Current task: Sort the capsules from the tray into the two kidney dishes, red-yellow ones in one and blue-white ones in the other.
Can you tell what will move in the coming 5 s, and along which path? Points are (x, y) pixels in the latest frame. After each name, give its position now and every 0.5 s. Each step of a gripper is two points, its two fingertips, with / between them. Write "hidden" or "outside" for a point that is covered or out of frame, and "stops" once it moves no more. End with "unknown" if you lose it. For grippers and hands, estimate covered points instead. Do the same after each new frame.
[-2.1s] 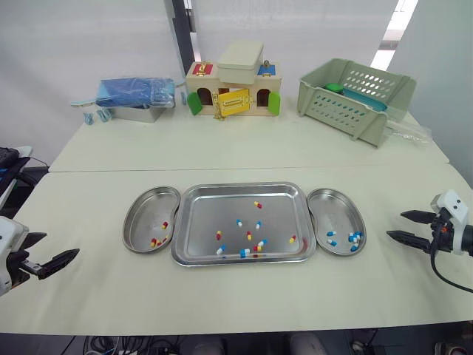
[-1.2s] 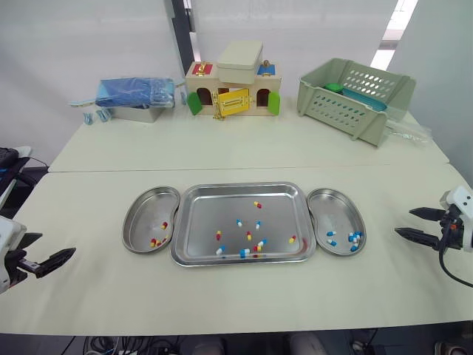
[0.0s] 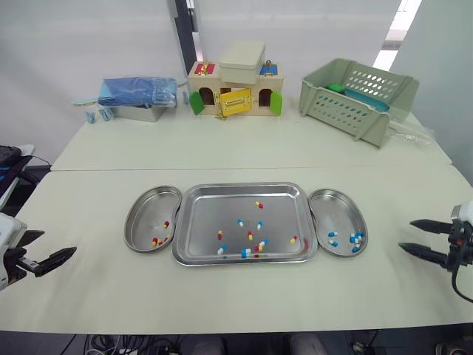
red-yellow capsule: (220, 235) (222, 234) (223, 234) (223, 234) (224, 234) (224, 233) (224, 233) (224, 232) (225, 231) (222, 230) (181, 222)
left gripper: (45, 231)/(77, 247) (89, 209)/(115, 230) (156, 194)/(169, 222) (190, 200)/(196, 230) (215, 210)/(216, 241) (222, 215)/(222, 241) (224, 220)/(225, 239) (227, 225)/(227, 237) (228, 228)/(228, 234) (225, 226)/(224, 233) (182, 218)/(184, 225)
right gripper: (409, 223)/(398, 243) (360, 258)/(354, 294) (344, 266)/(336, 308) (339, 266)/(328, 308) (334, 266)/(321, 308) (332, 265)/(319, 306) (331, 263)/(317, 304) (330, 261)/(316, 301) (327, 260)/(313, 300) (325, 260)/(312, 300) (315, 260)/(306, 305)

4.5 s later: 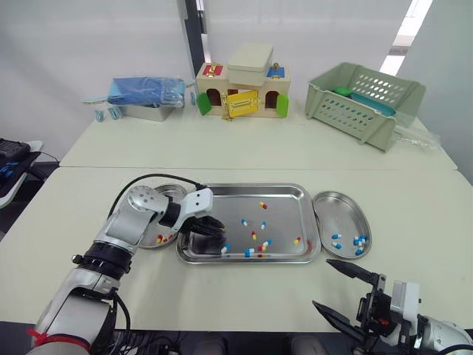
red-yellow capsule: (222, 230) (181, 222) (160, 218) (171, 221) (169, 221) (170, 220) (171, 220) (169, 221) stops
left gripper: (225, 226)/(224, 233) (182, 218)/(184, 225) (155, 211)/(162, 222) (152, 204)/(169, 229) (115, 214)/(137, 235) (72, 234)/(100, 252) (29, 253)/(64, 268) (118, 250)/(143, 278) (163, 271)/(191, 306) (161, 272)/(194, 302) (164, 275)/(197, 304)
right gripper: (325, 260)/(312, 300) (315, 260)/(306, 305) (309, 261)/(304, 309) (310, 264)/(307, 309) (341, 262)/(337, 299) (371, 239)/(364, 269) (401, 216)/(390, 239) (406, 205)/(393, 226) (403, 205)/(392, 227) (393, 198)/(385, 222) (335, 172)/(341, 205)

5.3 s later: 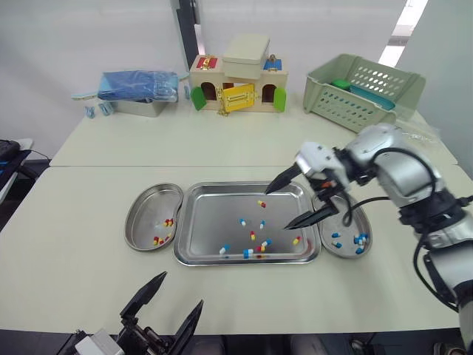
blue-white capsule: (224, 249) (222, 249) (221, 249) (220, 249) (217, 246) (224, 229) (329, 223) (342, 227) (355, 220) (359, 217) (357, 216)
left gripper: (167, 271)/(203, 299) (168, 272)/(202, 300) (162, 272)/(198, 299) (158, 273)/(194, 299) (154, 275)/(191, 302) (160, 277)/(195, 309) (202, 271)/(228, 317) (202, 269)/(226, 316) (191, 263)/(216, 305) (140, 250)/(171, 281) (48, 241)/(82, 261)
right gripper: (265, 194)/(284, 229) (208, 214)/(228, 246) (212, 227)/(225, 252) (214, 238)/(222, 255) (214, 246)/(220, 248) (222, 226)/(226, 230) (327, 220)/(327, 226) (343, 221)/(341, 232) (355, 214)/(351, 240) (376, 212)/(371, 240) (394, 225)/(387, 251)

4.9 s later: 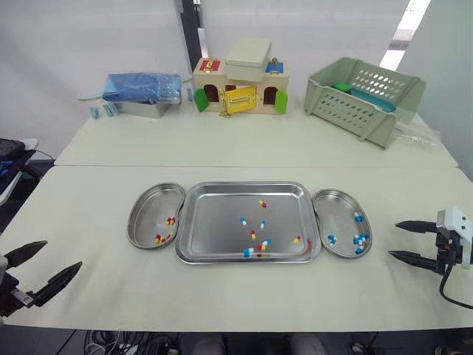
red-yellow capsule: (169, 220) (167, 221) (167, 221) (166, 222) (170, 220) (165, 222) (160, 224) stops
blue-white capsule: (357, 216) (356, 215) (356, 215) (354, 214) hidden hidden hidden (347, 210) stops
left gripper: (48, 241)/(82, 261) (50, 241)/(83, 260) (54, 237)/(86, 257) (89, 251)/(119, 277) (150, 262)/(185, 288) (155, 268)/(191, 295) (160, 274)/(196, 301) (164, 279)/(201, 306) (163, 279)/(200, 304) stops
right gripper: (395, 225)/(388, 251) (392, 226)/(385, 250) (392, 225)/(384, 249) (370, 210)/(370, 241) (268, 203)/(263, 235) (256, 209)/(255, 235) (245, 215)/(246, 234) (235, 220)/(239, 233) (235, 220)/(239, 231) (235, 220)/(238, 228) (235, 220)/(237, 226)

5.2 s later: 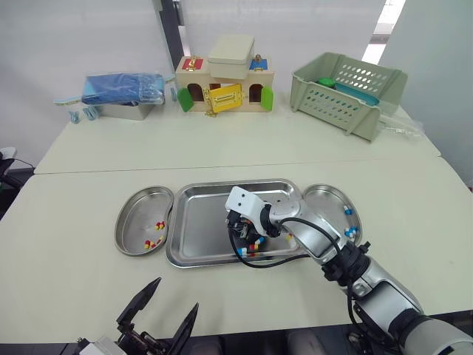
red-yellow capsule: (158, 225) (166, 221) (165, 222) (166, 222) (167, 221) (168, 221) (167, 222) stops
blue-white capsule: (347, 209) hidden hidden hidden hidden (356, 214) (355, 213) (354, 213) (353, 213) hidden hidden
blue-white capsule: hidden (266, 209) (342, 218) (339, 219) (335, 221) (332, 222) (331, 223) (331, 223) (329, 221) stops
left gripper: (161, 277)/(198, 302) (183, 274)/(214, 311) (208, 265)/(230, 311) (169, 251)/(195, 290) (129, 237)/(160, 269) (89, 223)/(125, 248) (48, 227)/(86, 248) (24, 228)/(61, 248) (64, 224)/(95, 248) (105, 237)/(135, 266) (146, 262)/(179, 295)
right gripper: (235, 220)/(237, 226) (265, 205)/(262, 213) (339, 214)/(336, 221) (357, 212)/(351, 225) (374, 210)/(366, 229) (392, 207)/(381, 232) (397, 212)/(387, 236) (400, 215)/(390, 240) (388, 214)/(382, 242) (344, 217)/(342, 245) (279, 222)/(281, 247)

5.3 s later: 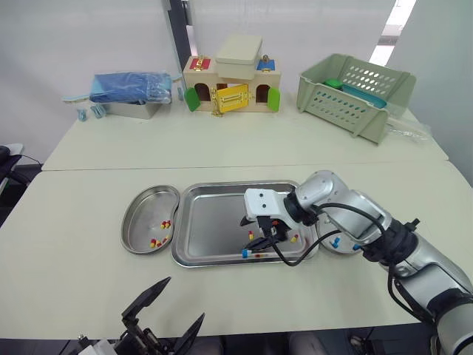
blue-white capsule: (247, 251) (246, 251) (246, 250) (245, 246) (254, 238) (293, 227) (341, 220) (341, 225) (333, 230) (332, 228) (331, 226)
left gripper: (171, 277)/(205, 312) (172, 279)/(206, 314) (173, 282)/(206, 315) (171, 281)/(205, 314) (177, 281)/(210, 317) (194, 280)/(222, 324) (210, 278)/(232, 330) (212, 275)/(233, 326) (178, 267)/(203, 312) (94, 248)/(127, 280) (10, 230)/(51, 248)
right gripper: (240, 226)/(245, 248) (243, 235)/(246, 252) (244, 242)/(247, 254) (244, 242)/(246, 250) (252, 236)/(255, 242) (291, 225)/(292, 230) (340, 218)/(338, 224) (347, 214)/(343, 229) (357, 209)/(349, 236) (379, 212)/(369, 238) (400, 214)/(389, 239)

